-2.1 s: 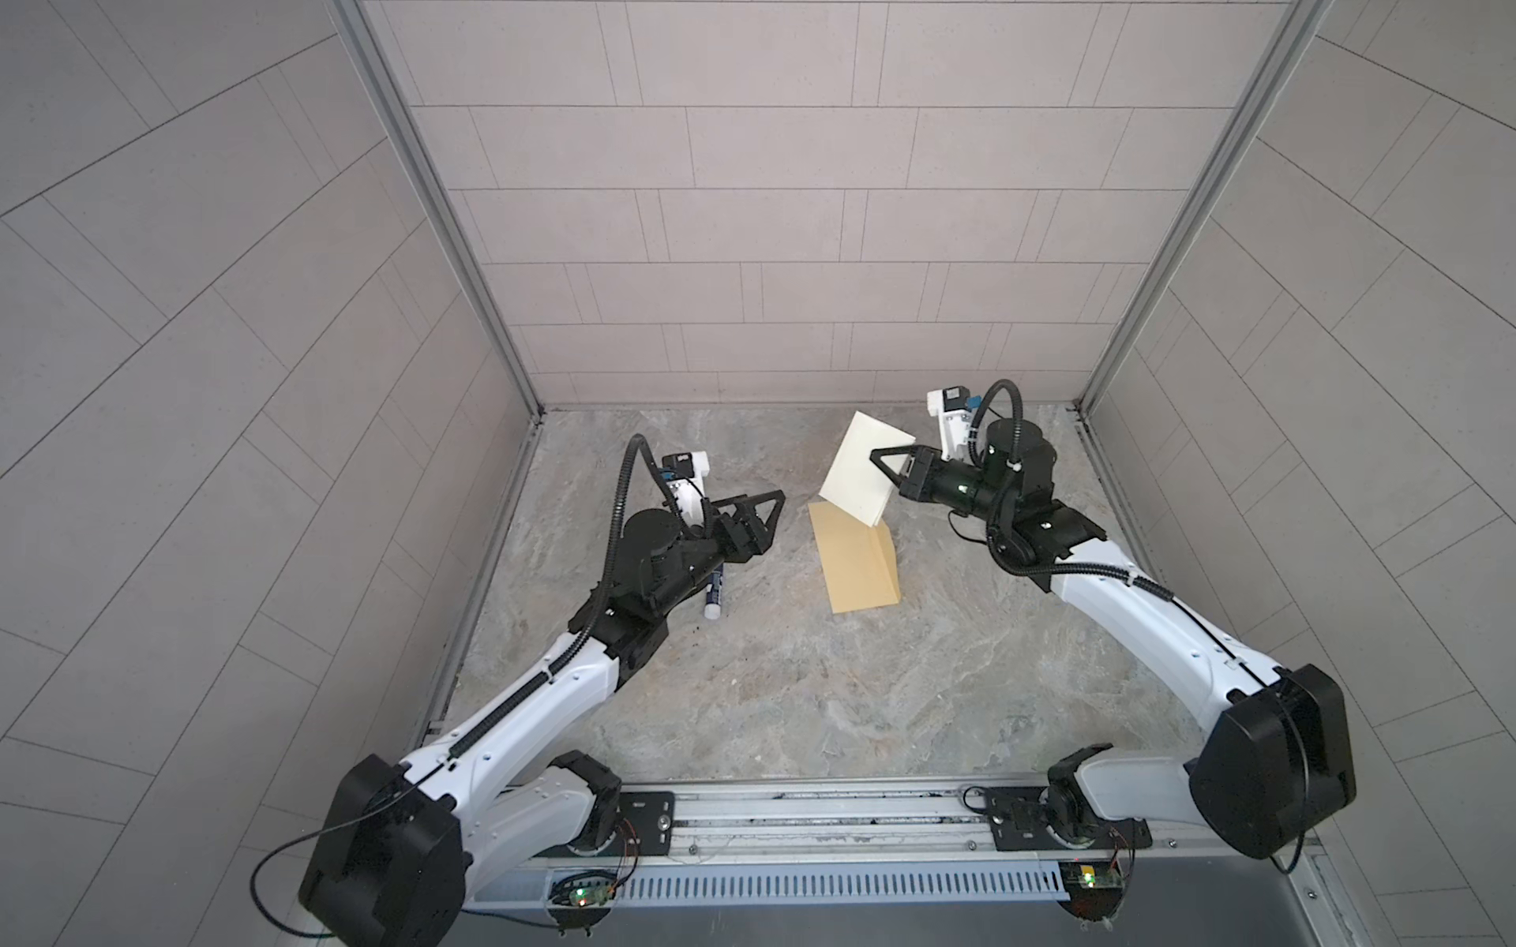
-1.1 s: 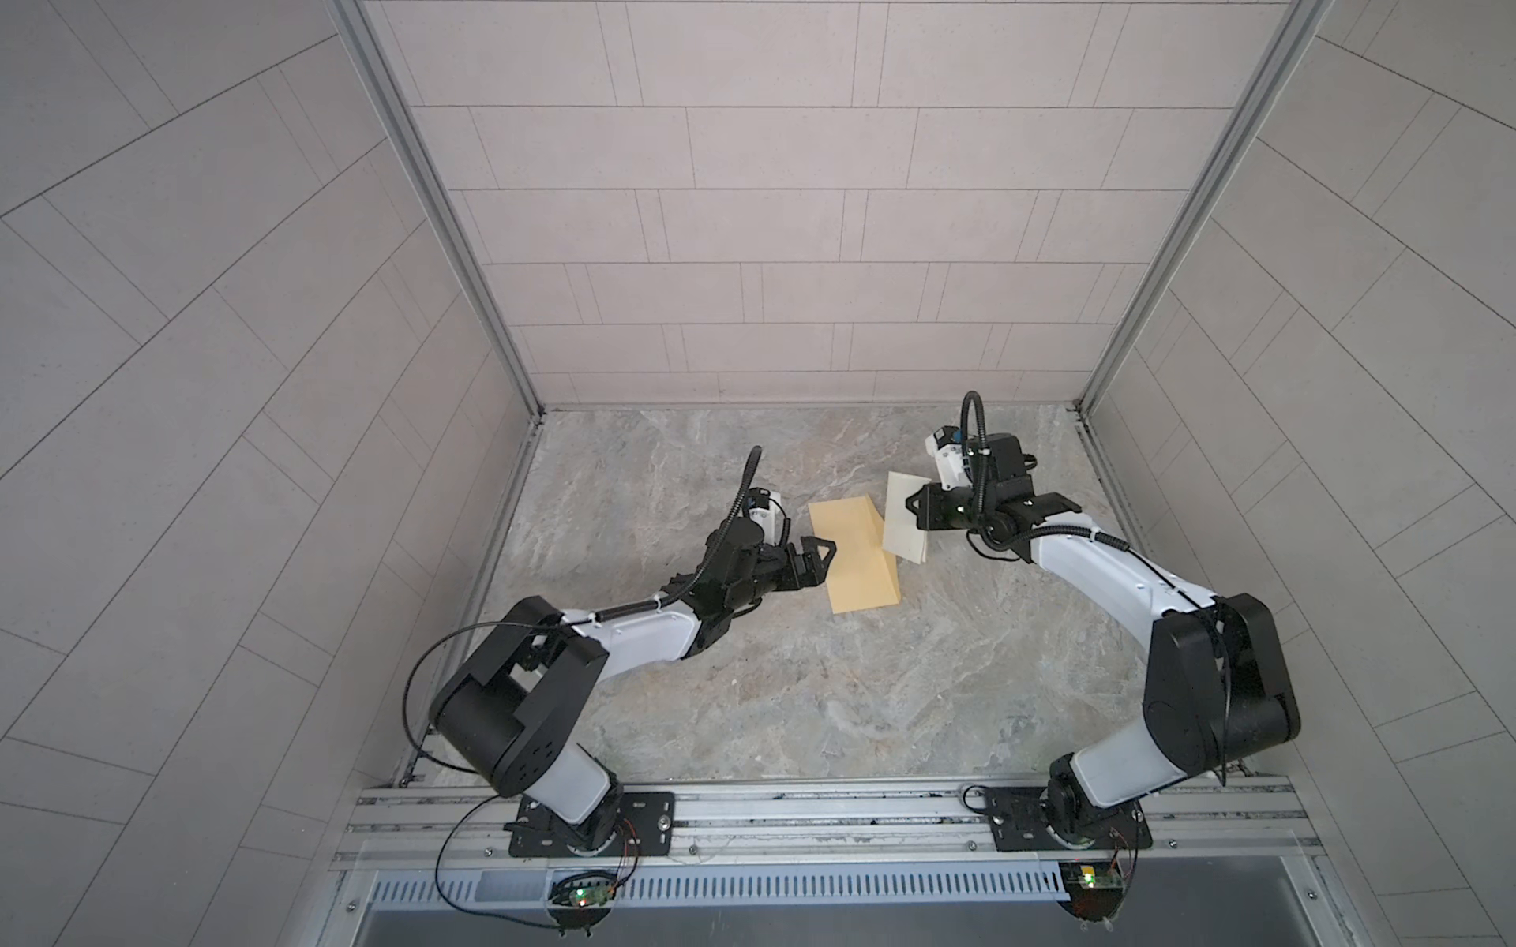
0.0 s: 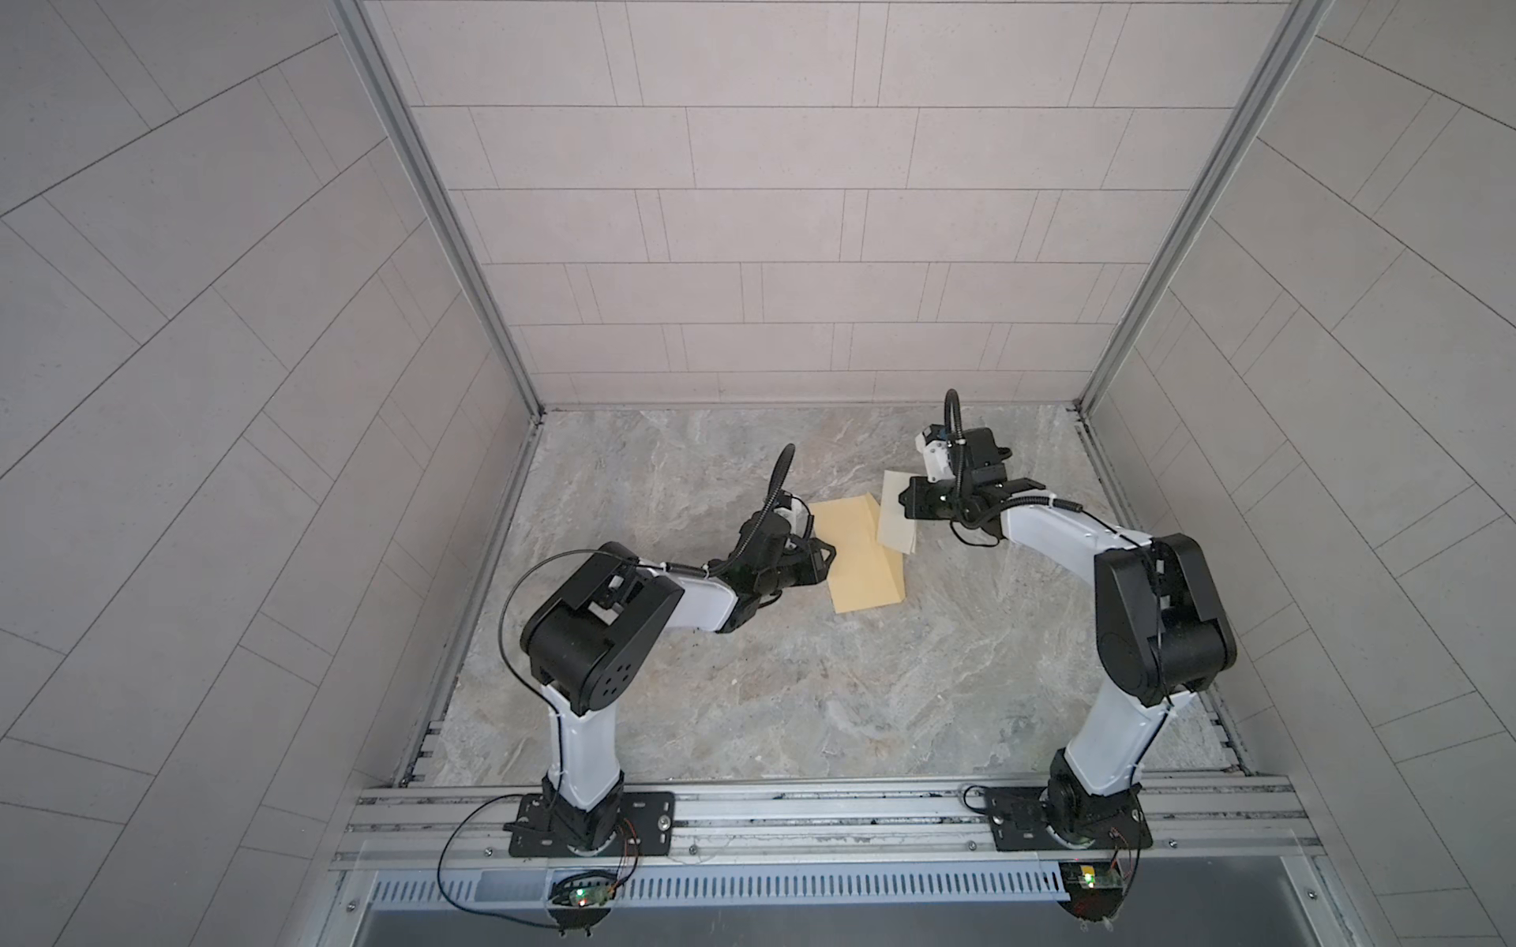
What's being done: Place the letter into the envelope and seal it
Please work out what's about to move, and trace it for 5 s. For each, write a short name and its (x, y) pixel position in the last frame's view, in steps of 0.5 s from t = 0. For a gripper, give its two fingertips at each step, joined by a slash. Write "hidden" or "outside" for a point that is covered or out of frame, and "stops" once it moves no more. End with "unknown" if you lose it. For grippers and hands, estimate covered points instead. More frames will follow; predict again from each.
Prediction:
white paper letter: (898, 514) (893, 518) (891, 523) (888, 530) (884, 539) (880, 548) stops
right gripper: (898, 495)/(900, 502) (895, 502)/(898, 509) (895, 507)/(898, 514) (891, 514)/(893, 521) (886, 526)/(889, 533) (882, 537)/(884, 545) (874, 538)/(878, 545) (870, 537)/(875, 545) (866, 532)/(872, 541) (874, 518)/(884, 528) (879, 526)/(891, 537)

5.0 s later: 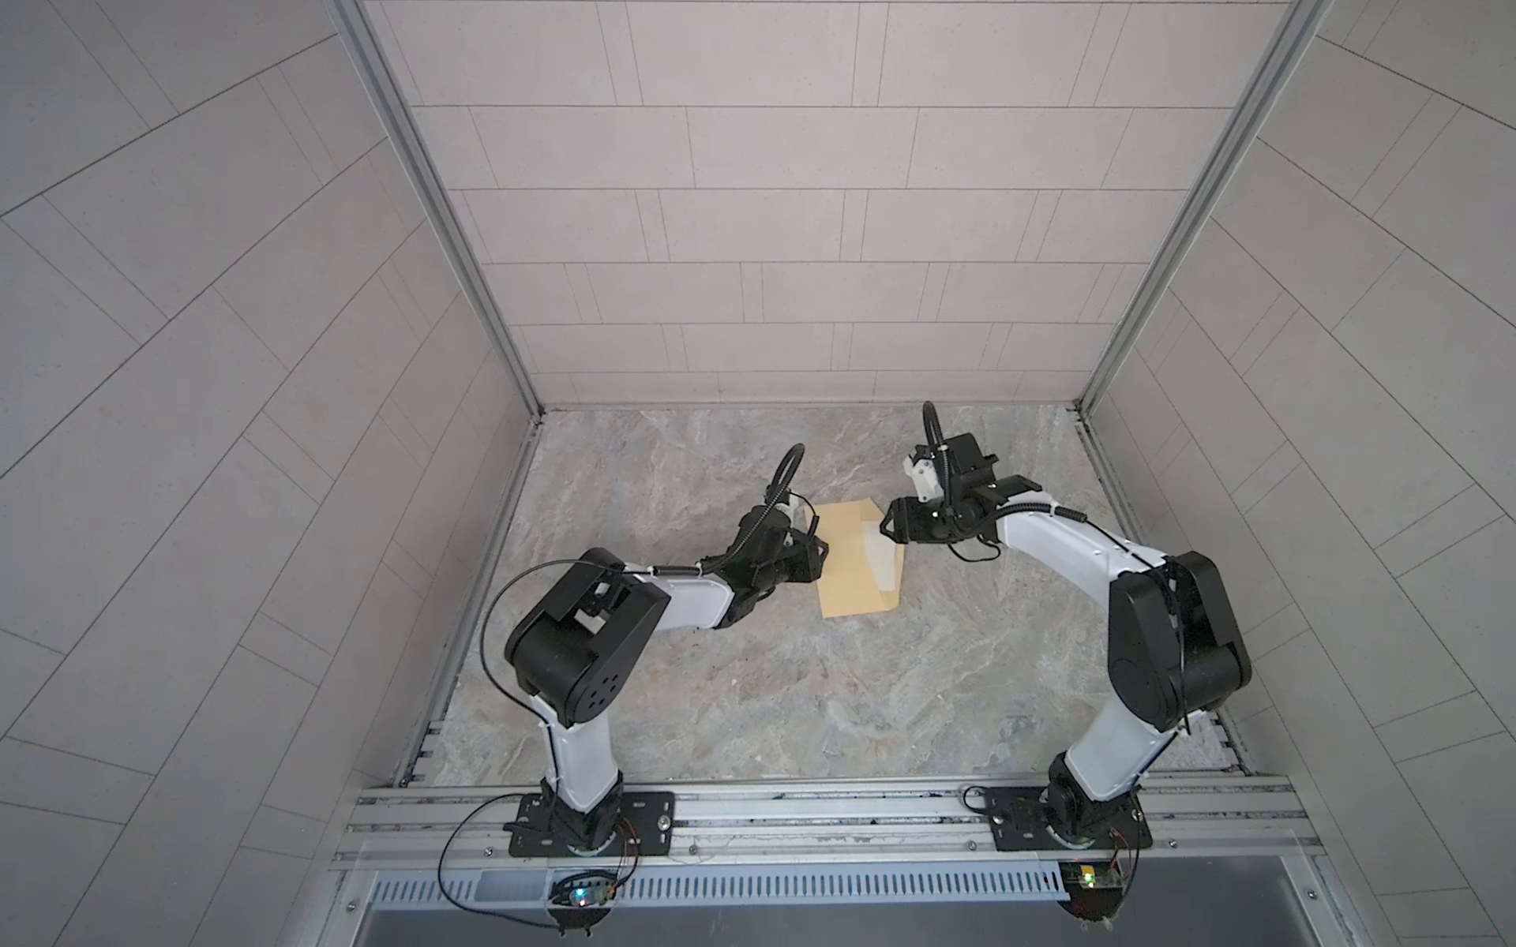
right gripper: (879, 526)/(891, 537) (872, 540)/(884, 549) (868, 543)/(882, 552) (870, 537)/(882, 547) (862, 539)/(874, 551) (859, 547)/(873, 556) (854, 547)/(868, 556) (843, 547)/(858, 554) (842, 538)/(856, 546) (844, 527)/(857, 536) (854, 510)/(867, 522)

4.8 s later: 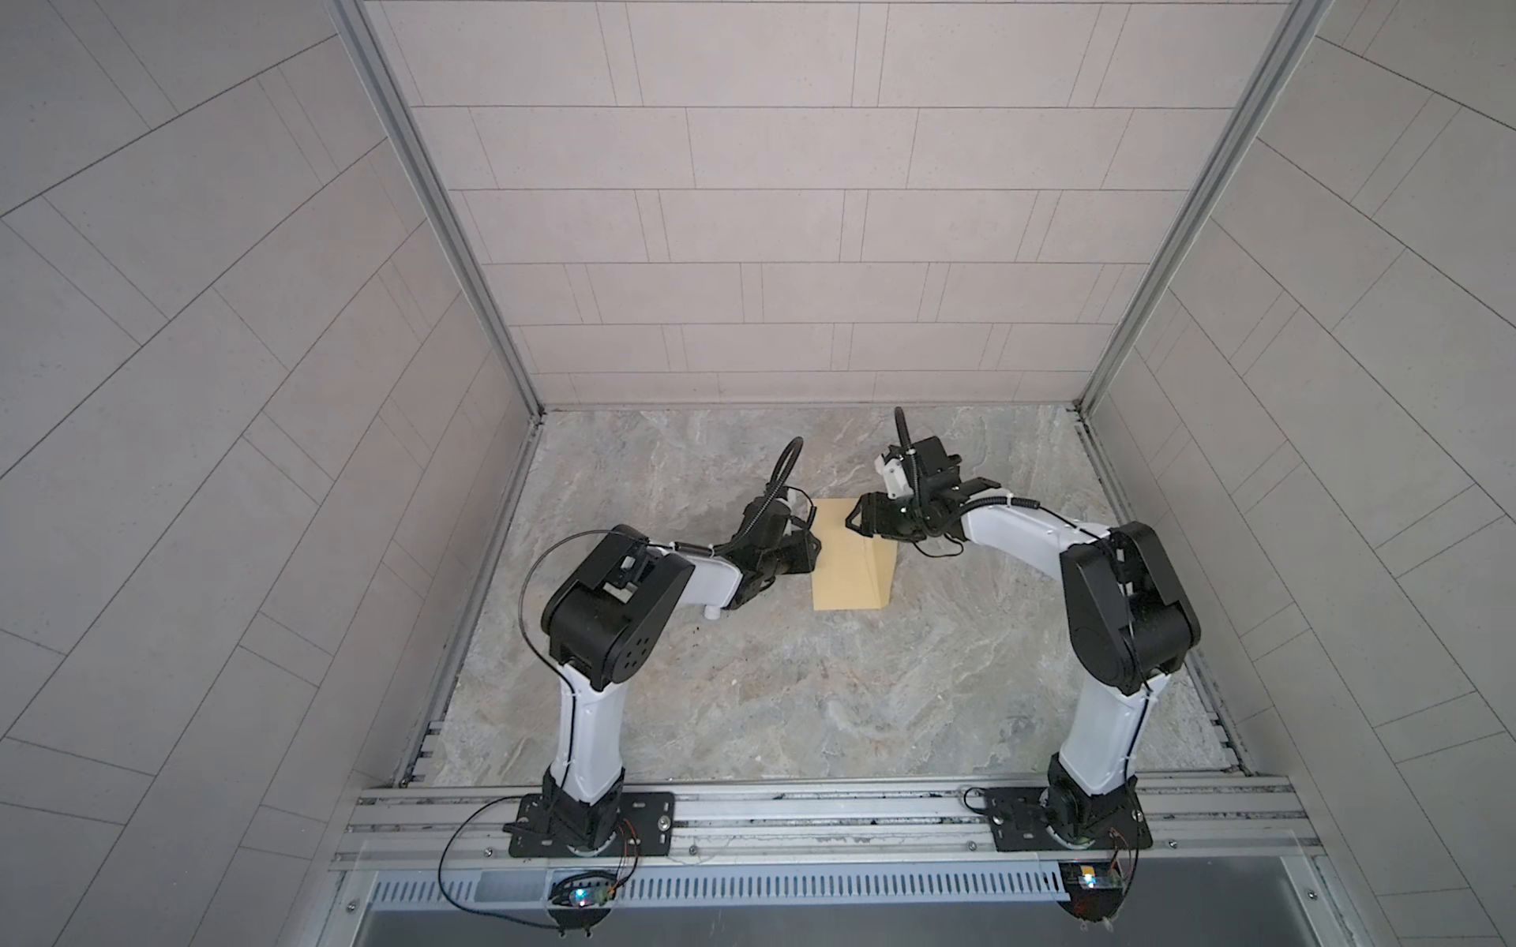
blue and white glue stick: (715, 592) (715, 592) (715, 592) (715, 592) (715, 592) hidden hidden hidden (789, 552) (804, 559) (821, 568)
left gripper: (820, 542)/(817, 554) (813, 516)/(808, 530) (790, 508)/(785, 525) (771, 521)/(765, 541) (756, 533)/(749, 556) (735, 570)/(747, 580) (718, 593)/(740, 595) (720, 590)/(739, 592) (759, 569)/(773, 574) (796, 563)/(808, 573) (808, 571)/(822, 584)
right gripper: (846, 521)/(857, 530) (868, 506)/(882, 522) (884, 510)/(900, 531) (883, 513)/(900, 536) (876, 518)/(893, 540) (894, 520)/(909, 541) (903, 522)/(918, 543) (900, 525)/(917, 546) (890, 511)/(911, 536) (862, 526)/(870, 550) (830, 554)/(830, 572)

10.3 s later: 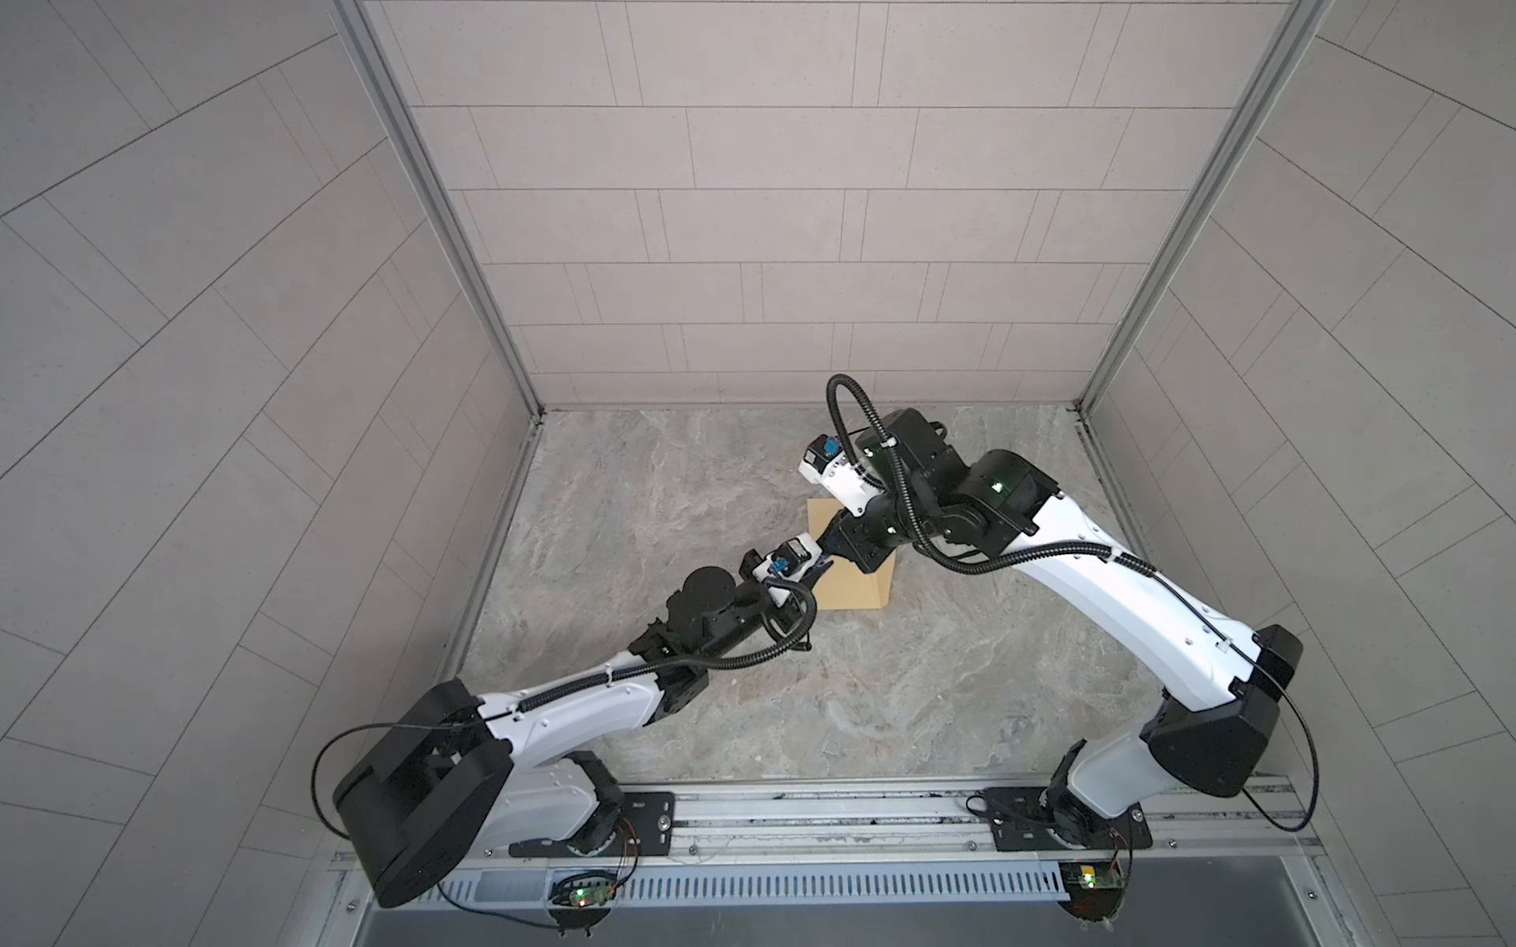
blue and white glue stick: (815, 568) (831, 561) (830, 563) (826, 576) (823, 581) (822, 578) (823, 583) (823, 597) (819, 601) (812, 604) (806, 608)
left gripper: (812, 556)/(829, 568) (829, 549)/(848, 559) (828, 551)/(845, 562) (824, 564)/(844, 577) (821, 570)/(841, 583) (820, 568)/(837, 580) (820, 574)/(838, 586) (821, 588)/(840, 603) (817, 594)/(837, 612) (809, 596)/(832, 613) (803, 599)/(829, 613)
right gripper: (820, 542)/(831, 554) (834, 535)/(846, 545) (831, 536)/(842, 547) (830, 555)/(840, 563) (827, 561)/(838, 569) (824, 557)/(836, 566) (825, 565)/(837, 574) (831, 581)/(843, 589) (827, 588)/(839, 598) (819, 591)/(831, 601) (813, 594)/(825, 604)

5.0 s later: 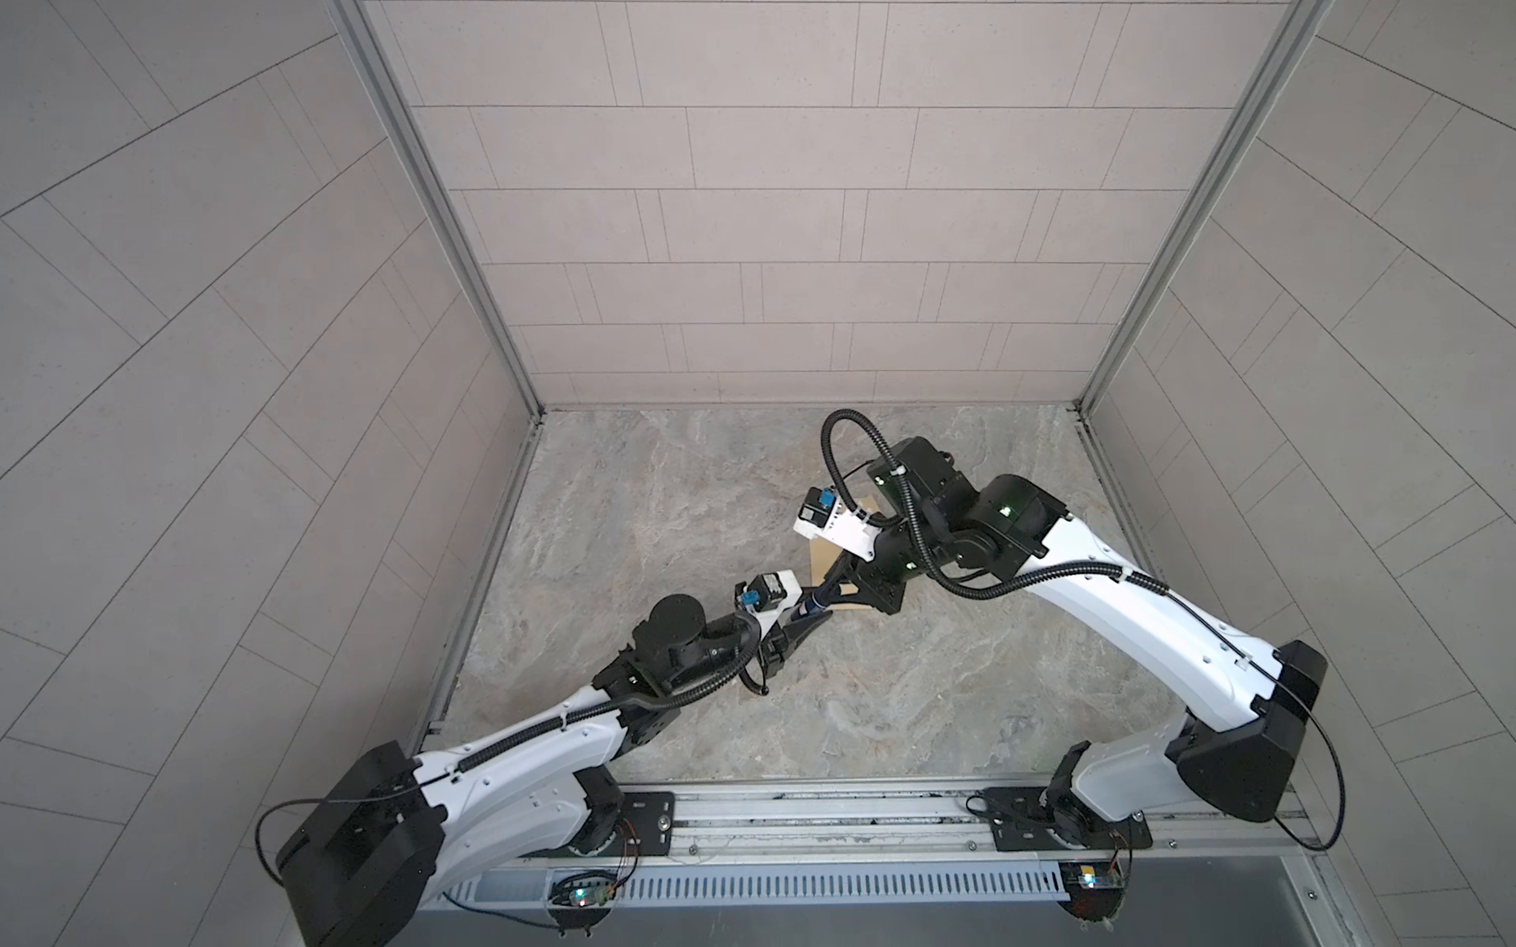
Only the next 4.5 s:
blue and white glue stick: (805, 608) (808, 608) (810, 601) (808, 589) (813, 583) (819, 580) (821, 577) stops
left gripper: (803, 599)/(829, 613) (805, 599)/(831, 616) (808, 592)/(834, 608) (809, 577)/(829, 589) (813, 572)/(832, 585) (817, 571)/(836, 585) stops
right gripper: (812, 594)/(824, 604) (817, 599)/(829, 608) (812, 590)/(824, 599) (813, 569)/(825, 580) (818, 563)/(829, 574) (824, 563)/(833, 573) (827, 561)/(837, 570) stops

